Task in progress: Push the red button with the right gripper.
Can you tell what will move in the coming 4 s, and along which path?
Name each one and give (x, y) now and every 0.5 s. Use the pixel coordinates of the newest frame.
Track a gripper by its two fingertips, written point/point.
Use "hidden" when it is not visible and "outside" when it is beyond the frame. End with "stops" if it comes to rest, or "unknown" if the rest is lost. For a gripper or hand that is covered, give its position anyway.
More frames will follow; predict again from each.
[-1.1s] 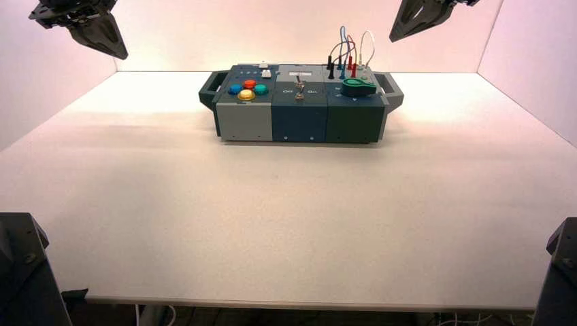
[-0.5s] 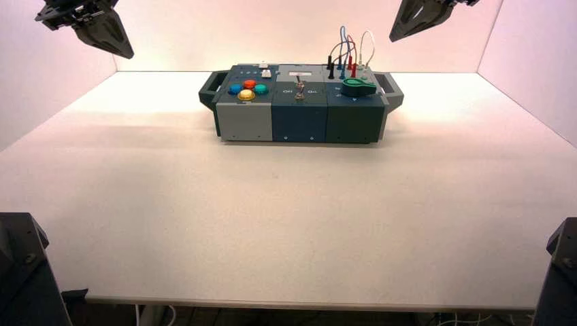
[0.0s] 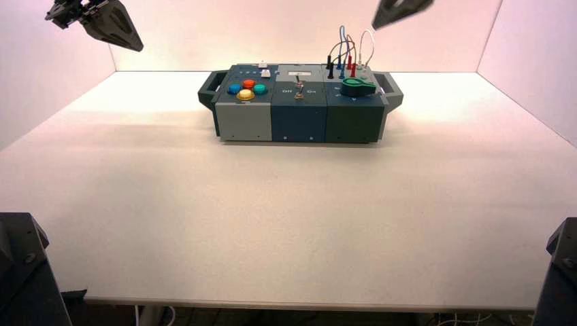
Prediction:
robot's right gripper: (380, 15)/(380, 15) (328, 19)/(328, 19) (297, 39)/(297, 39) (271, 29)/(271, 29) (245, 47)/(245, 47) (244, 62)/(244, 62) (240, 70)/(240, 69) (240, 73)/(240, 73) (243, 68)/(244, 68)

